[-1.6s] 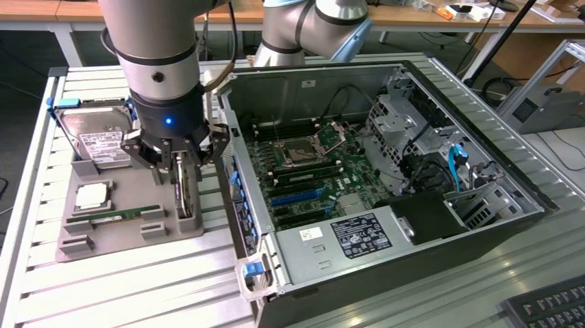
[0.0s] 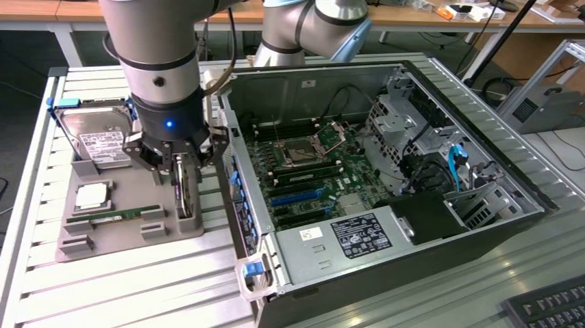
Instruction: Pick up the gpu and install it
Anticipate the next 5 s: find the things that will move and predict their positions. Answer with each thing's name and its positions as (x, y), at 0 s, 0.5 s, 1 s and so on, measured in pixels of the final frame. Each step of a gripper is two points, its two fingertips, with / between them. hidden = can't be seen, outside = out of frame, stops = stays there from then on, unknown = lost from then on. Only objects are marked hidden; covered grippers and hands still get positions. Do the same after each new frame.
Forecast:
gripper: (198, 177)/(176, 179) (198, 175)/(176, 177) (197, 174)/(176, 176) (197, 173)/(176, 175) (195, 172)/(174, 174) (194, 170)/(173, 172) (192, 167)/(171, 169) stops

